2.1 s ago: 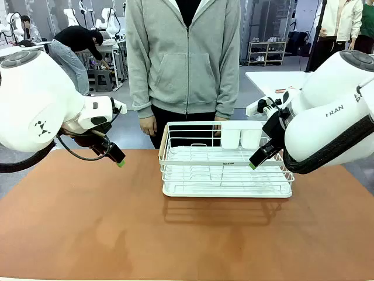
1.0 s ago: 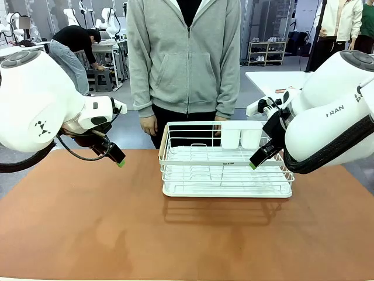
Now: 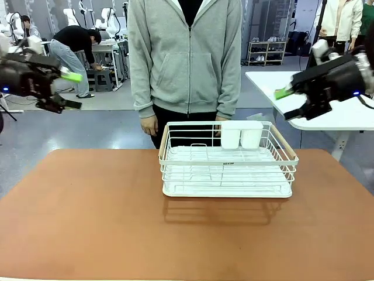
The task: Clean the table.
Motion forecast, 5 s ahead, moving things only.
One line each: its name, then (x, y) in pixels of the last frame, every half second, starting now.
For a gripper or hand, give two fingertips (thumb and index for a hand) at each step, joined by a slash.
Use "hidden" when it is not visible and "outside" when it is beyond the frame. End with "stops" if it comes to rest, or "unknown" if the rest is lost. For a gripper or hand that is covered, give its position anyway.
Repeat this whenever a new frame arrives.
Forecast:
pink-handled lint roller: hidden (290, 90) (290, 90) (290, 90) (290, 90) (290, 90) (290, 90) (292, 84) (294, 73) (247, 87) (195, 95)
hand on the left: (157, 131)/(155, 135) (156, 131)/(155, 135) (156, 131)/(154, 135) (156, 131)/(154, 135) (157, 132)/(156, 136) (184, 127)/(182, 131) (211, 121)/(208, 125) (225, 119)/(221, 122) (229, 118)/(224, 122) (250, 68)/(248, 76) (206, 85)/(203, 91)
hand on the right: (216, 129)/(217, 135) (216, 129)/(217, 135) (216, 129)/(217, 135) (215, 129)/(216, 135) (221, 124)/(223, 129) (246, 108)/(249, 112) (271, 93)/(275, 95) (284, 82)/(286, 84) (290, 74)/(288, 78) (251, 79)/(255, 85) (207, 83)/(206, 91)
robot's left gripper: (81, 83)/(81, 107) (20, 78)/(20, 107) outside outside stops
robot's right gripper: (285, 116)/(277, 95) (352, 126)/(354, 94) outside outside stops

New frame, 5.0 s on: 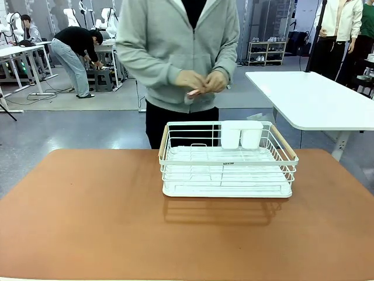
pink-handled lint roller: (195, 95) (154, 94) (89, 91) (67, 93) (74, 97) (76, 97) (78, 98) (77, 100) (73, 101) stops
hand on the left: (206, 85)/(203, 91) (167, 87)/(159, 96) (89, 89)/(77, 91) (66, 93)/(51, 88) (74, 95)/(59, 92) (76, 96)/(61, 92) (78, 97)/(63, 94) (78, 98)/(61, 95) (74, 99)/(58, 96) stops
hand on the right: (207, 83)/(206, 91) (179, 84)/(178, 89) (214, 120)/(217, 125) (244, 124)/(247, 129) (251, 127)/(254, 132) (247, 128)/(249, 133) (240, 128)/(242, 133) stops
robot's left gripper: outside outside outside outside outside outside outside (18, 59)/(4, 90) (37, 67)/(24, 98) (50, 69)/(40, 100) (57, 81)/(47, 111)

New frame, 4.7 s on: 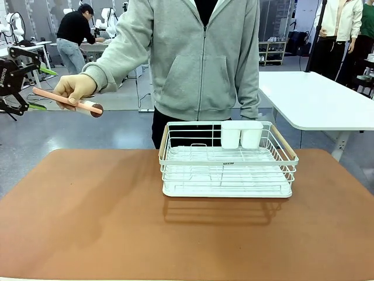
white wire dish rack: (228, 160) (228, 160) (228, 160) (228, 160) (228, 160) (228, 160) (228, 160) (228, 160) (228, 160) (227, 157) (222, 118)
hand on the left: (72, 101)/(56, 97) (74, 103)/(57, 98) (75, 104)/(59, 98) (76, 104)/(60, 98) (76, 104)/(60, 98) (88, 99)/(76, 97) (138, 124)/(134, 127) (145, 139)/(148, 143) (158, 141)/(157, 156) (174, 142)/(159, 157) (171, 113)/(158, 128)
hand on the right: (243, 128)/(245, 133) (242, 128)/(244, 133) (242, 128)/(244, 133) (242, 128)/(244, 133) (241, 128)/(243, 133) (239, 128)/(242, 133) (240, 128)/(243, 133) (261, 131)/(268, 136) (273, 142)/(283, 150) (269, 144)/(282, 152) (260, 115)/(274, 122)
robot's left gripper: (55, 75)/(44, 106) (57, 81)/(47, 111) (62, 91)/(55, 112) (61, 97)/(59, 105) stops

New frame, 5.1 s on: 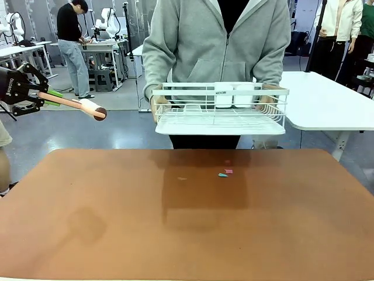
pink-handled lint roller: (77, 106) (77, 106) (77, 106) (87, 104) (105, 113) (121, 128) (130, 131) (155, 141) (175, 157) (178, 163) (178, 163)
white wire dish rack: (220, 109) (217, 108) (196, 104) (203, 100) (209, 95) (204, 91) (199, 92) stops
hand on the left: (170, 105)/(158, 121) (172, 105)/(162, 119) (154, 102)/(147, 116) (164, 94)/(156, 107) (172, 88)/(164, 99) (167, 88)/(159, 97) (162, 89)/(153, 98) stops
hand on the right: (258, 108)/(272, 114) (254, 105)/(266, 113) (230, 97)/(241, 106) (236, 94)/(246, 104) (243, 93)/(253, 102) (236, 91)/(247, 99) (231, 90)/(243, 97) stops
robot's left gripper: (60, 96)/(58, 103) (60, 96)/(58, 103) (60, 96)/(58, 103) (64, 92)/(61, 98) (97, 100)/(94, 104) (110, 118)/(107, 122) (112, 118)/(109, 122) (148, 128)/(144, 132) (165, 146)/(162, 149) (167, 152)/(164, 155) (169, 151)/(165, 154)

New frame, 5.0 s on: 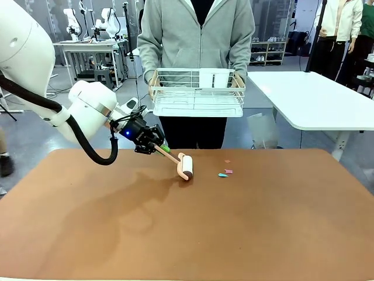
pink-handled lint roller: (178, 163) (179, 163) (199, 164) (220, 165) (231, 161) (230, 154) (188, 144) (154, 138) (141, 139) (143, 140) (153, 142)
blue paper scrap: (223, 175) (223, 175) hidden hidden hidden hidden hidden (170, 145) (157, 146) (159, 148) (168, 150)
pink paper scrap: (228, 172) (228, 172) hidden hidden hidden (242, 157) (201, 149) (167, 144) (154, 145) (156, 146) (165, 147)
robot's left gripper: (169, 151)/(165, 154) (169, 151)/(166, 154) (183, 152)/(180, 156) (207, 154)/(204, 157) (231, 153)/(228, 157) (226, 140)/(223, 144) (204, 122)/(200, 126) (135, 127)/(131, 130) (130, 128)/(127, 132) (131, 129)/(128, 132) (145, 132)/(142, 136)

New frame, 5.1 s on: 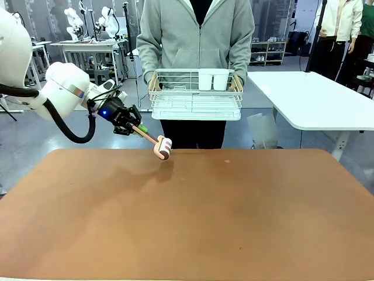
pink-handled lint roller: (156, 143) (168, 150) (173, 153) (194, 156) (222, 158) (231, 150) (222, 129) (205, 121) (133, 113) (86, 118) (55, 138)
white wire dish rack: (196, 95) (196, 94) (196, 95) (196, 95) (197, 95) (199, 95) (200, 95) (201, 94) (200, 94) (194, 93) (183, 93)
blue paper scrap: (171, 150) (182, 157) (187, 161) (207, 163) (232, 162) (239, 154) (232, 134) (214, 128) (139, 123) (93, 128) (63, 148)
pink paper scrap: (168, 148) (179, 153) (185, 157) (206, 160) (230, 159) (237, 151) (228, 132) (210, 126) (135, 121) (88, 127) (57, 147)
hand on the left: (161, 91)/(152, 100) (161, 91)/(152, 100) (160, 92)/(152, 100) (160, 92)/(151, 100) (160, 92)/(152, 100) (162, 92)/(153, 100) (163, 91)/(154, 100) (164, 91)/(155, 99) (164, 91)/(155, 98) (158, 88)/(150, 96) (149, 87)/(140, 97)
hand on the right: (229, 91)/(240, 99) (229, 91)/(240, 99) (229, 91)/(239, 99) (228, 91)/(239, 100) (229, 91)/(240, 100) (231, 91)/(242, 99) (232, 91)/(243, 98) (232, 90)/(244, 98) (231, 91)/(242, 98) (227, 89)/(237, 96) (219, 89)/(228, 97)
robot's left gripper: (146, 132)/(144, 135) (160, 138)/(156, 141) (163, 140)/(160, 144) (177, 145)/(174, 148) (215, 148)/(211, 152) (225, 147)/(221, 151) (217, 126)/(213, 130) (196, 106)/(192, 109) (141, 103)/(136, 104) (82, 94)/(76, 95) (51, 118)/(44, 118)

